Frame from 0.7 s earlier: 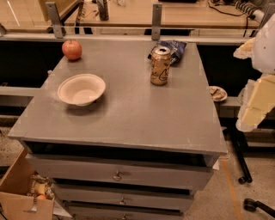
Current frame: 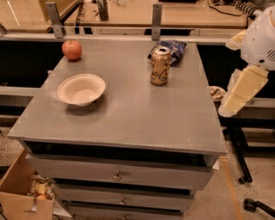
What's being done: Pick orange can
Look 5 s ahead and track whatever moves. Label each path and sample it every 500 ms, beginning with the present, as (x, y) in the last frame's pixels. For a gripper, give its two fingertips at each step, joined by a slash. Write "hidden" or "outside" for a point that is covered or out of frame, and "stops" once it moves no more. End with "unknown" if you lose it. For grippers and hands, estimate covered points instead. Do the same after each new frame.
robot gripper: (223, 113)/(227, 45) (210, 100)/(223, 44) (196, 87)/(220, 44) (187, 81)/(212, 45) (173, 73)/(199, 43) (161, 69)/(189, 41) (151, 68)/(178, 42) (144, 69)/(170, 42) (140, 69)/(165, 43) (139, 68)/(161, 44) (144, 63)/(159, 45)

